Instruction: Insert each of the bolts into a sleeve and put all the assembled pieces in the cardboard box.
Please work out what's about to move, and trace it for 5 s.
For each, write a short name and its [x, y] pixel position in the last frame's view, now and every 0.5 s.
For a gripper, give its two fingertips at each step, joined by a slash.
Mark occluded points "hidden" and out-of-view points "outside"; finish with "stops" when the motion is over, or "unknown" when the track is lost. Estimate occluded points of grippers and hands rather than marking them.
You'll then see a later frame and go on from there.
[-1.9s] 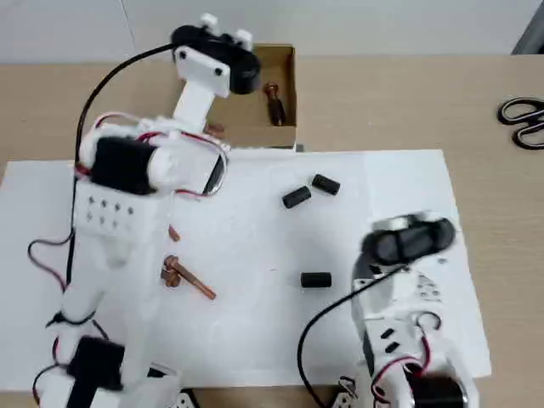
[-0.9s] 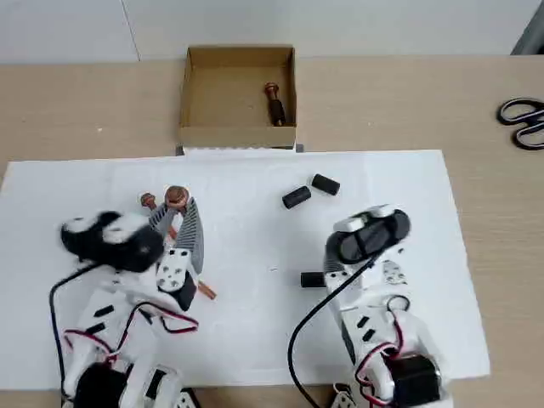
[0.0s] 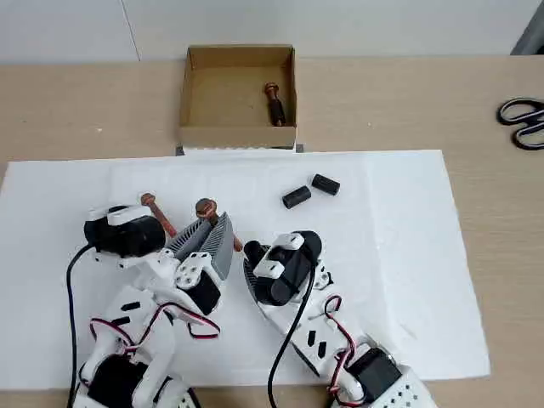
copper bolt: [221, 227] [233, 232] [235, 236] [236, 240] [239, 249] [242, 260] [253, 269] [253, 268] [255, 266] [297, 233] [326, 167]
black sleeve: [256, 253] [253, 263] [254, 262] [254, 261] hidden hidden [254, 272] [254, 271] [256, 269] [297, 236] [326, 171]
left gripper: [207, 218]/[224, 214] [217, 224]/[236, 219] [218, 227]/[238, 224] [220, 231]/[239, 228] [224, 241]/[242, 237] [228, 254]/[247, 250] [236, 258]/[260, 273] [231, 251]/[255, 273] [213, 236]/[227, 248] [182, 231]/[190, 233] [166, 220]/[174, 221]
right gripper: [247, 261]/[264, 251] [244, 269]/[260, 258] [244, 268]/[260, 258] [245, 268]/[261, 258] [244, 269]/[260, 259] [243, 272]/[260, 262] [245, 272]/[261, 262] [244, 271]/[261, 261] [245, 268]/[262, 258] [284, 232]/[305, 225] [312, 166]/[334, 164]

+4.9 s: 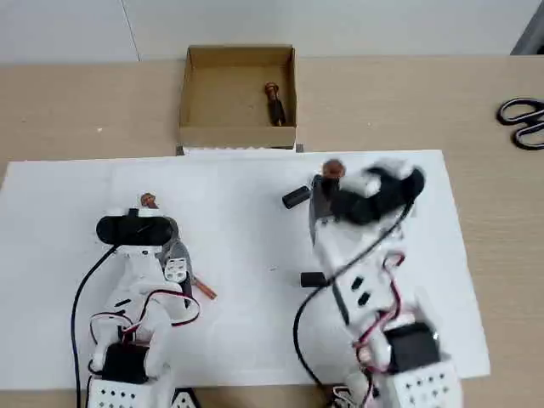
copper bolt: [332, 184] [303, 99] [277, 67] [269, 93] [264, 108] hidden hidden [264, 110] [264, 110] [264, 110] hidden
black sleeve: [332, 188] [303, 103] [277, 68] hidden hidden hidden hidden hidden [266, 118] [266, 118] hidden
right gripper: [317, 182]/[340, 180] [294, 103]/[311, 98] [269, 72]/[286, 69] [262, 100]/[279, 96] [258, 118]/[277, 115] [266, 132]/[289, 126] [289, 158]/[311, 147] [311, 184]/[332, 168] [317, 193]/[334, 175] [319, 192]/[330, 177] [306, 189]/[318, 174]

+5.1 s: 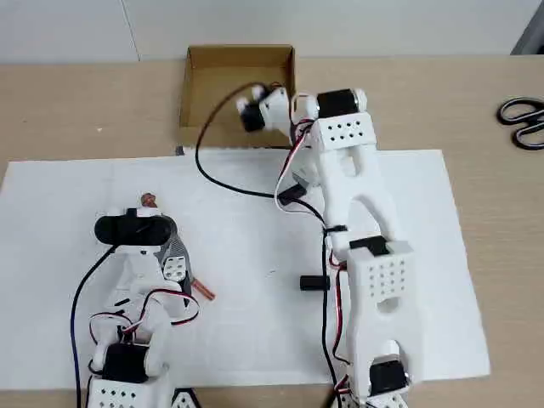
copper bolt: [161, 217] [161, 217] [161, 217] [161, 217] [161, 217] [161, 217] [161, 217] [161, 217] [164, 214] [160, 211] [178, 178]
black sleeve: hidden hidden hidden [364, 256] [368, 260] [374, 260] [374, 260] [374, 260] [375, 257] [380, 246] hidden
left gripper: [166, 218]/[173, 220] [162, 215]/[170, 216] [158, 211]/[167, 211] [157, 213]/[165, 212] [153, 218]/[161, 216] [143, 214]/[159, 206] [137, 209]/[169, 190] [142, 220]/[175, 199] [148, 211]/[164, 204] [145, 205]/[158, 200] [165, 166]/[179, 161]
right gripper: [303, 188]/[314, 173] [323, 214]/[336, 202] [343, 240]/[358, 230] [355, 259]/[371, 251] [358, 265]/[376, 256] [363, 265]/[382, 257] [363, 265]/[382, 257] [363, 265]/[382, 257] [364, 262]/[383, 254] [367, 250]/[386, 244] [356, 257]/[374, 252]

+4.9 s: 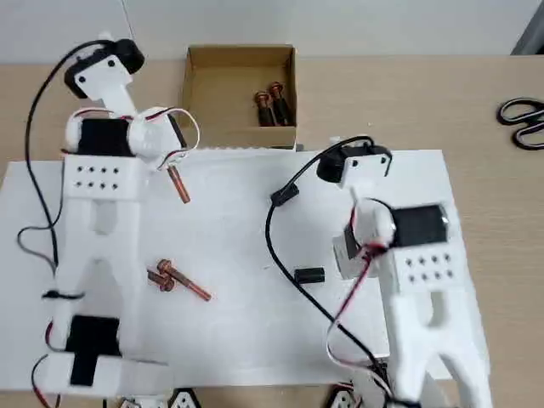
copper bolt: [176, 179] [185, 171] [194, 185] [198, 199] [216, 213] [236, 227] [238, 234] [238, 235] [239, 238] [246, 256] [251, 264]
black sleeve: hidden hidden hidden [286, 245] [263, 256] [258, 259] [260, 257] [260, 257] [256, 260] hidden hidden
left gripper: [163, 167]/[176, 162] [173, 161]/[189, 158] [178, 177]/[198, 173] [181, 187]/[198, 181] [199, 200]/[217, 194] [219, 213]/[239, 209] [221, 219]/[241, 214] [220, 220]/[241, 215] [222, 224]/[242, 218] [231, 241]/[251, 239] [236, 251]/[257, 250]
right gripper: [357, 258]/[375, 253] [354, 250]/[372, 245] [325, 251]/[341, 244] [286, 254]/[302, 244] [256, 265]/[272, 255] [250, 268]/[266, 258] [253, 265]/[269, 255] [252, 266]/[268, 256] [248, 269]/[264, 259] stops

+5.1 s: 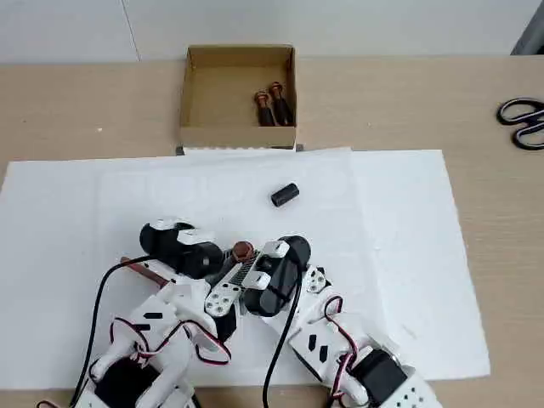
copper bolt: [252, 265] [259, 269] [259, 268] hidden hidden [323, 172] [286, 58] [241, 77] hidden [251, 106] [251, 106]
black sleeve: hidden hidden [259, 269] hidden hidden hidden [286, 59] [242, 80] hidden hidden hidden
left gripper: [237, 252]/[258, 252] [241, 249]/[264, 271] [240, 244]/[259, 261] [211, 231]/[223, 236] [171, 221]/[178, 222] [172, 222]/[178, 224] [172, 222]/[178, 224] [172, 222]/[178, 224] [172, 222]/[178, 224] [172, 222]/[178, 224] [171, 229]/[178, 231]
right gripper: [246, 271]/[263, 261] [250, 269]/[266, 259] [249, 269]/[266, 259] [264, 257]/[280, 247] [298, 225]/[316, 218] [311, 173]/[331, 168] [277, 63]/[295, 57] [235, 85]/[252, 79] [242, 110]/[259, 104] [243, 124]/[265, 118] [249, 144]/[272, 141]

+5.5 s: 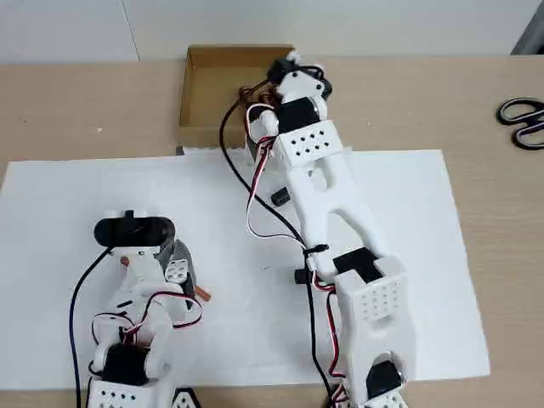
black sleeve: [285, 195] [285, 195] [285, 195] [285, 195] [284, 194] [283, 191] [321, 189] [360, 221] [395, 255] [405, 263] [407, 264]
left gripper: [170, 237]/[178, 240] [170, 237]/[178, 240] [170, 237]/[178, 240] [170, 237]/[178, 240] [170, 237]/[178, 240] [170, 237]/[178, 240] [160, 236]/[168, 236] [153, 243]/[161, 242] [148, 253]/[157, 251] [146, 270]/[161, 265] [148, 269]/[165, 264]
right gripper: [257, 166]/[280, 167] [260, 169]/[286, 176] [259, 179]/[285, 187] [269, 192]/[290, 202] [274, 185]/[292, 197] [275, 183]/[292, 193] [313, 181]/[330, 188] [351, 213]/[369, 219] [385, 247]/[403, 253] [396, 255]/[414, 262] [399, 257]/[416, 263]

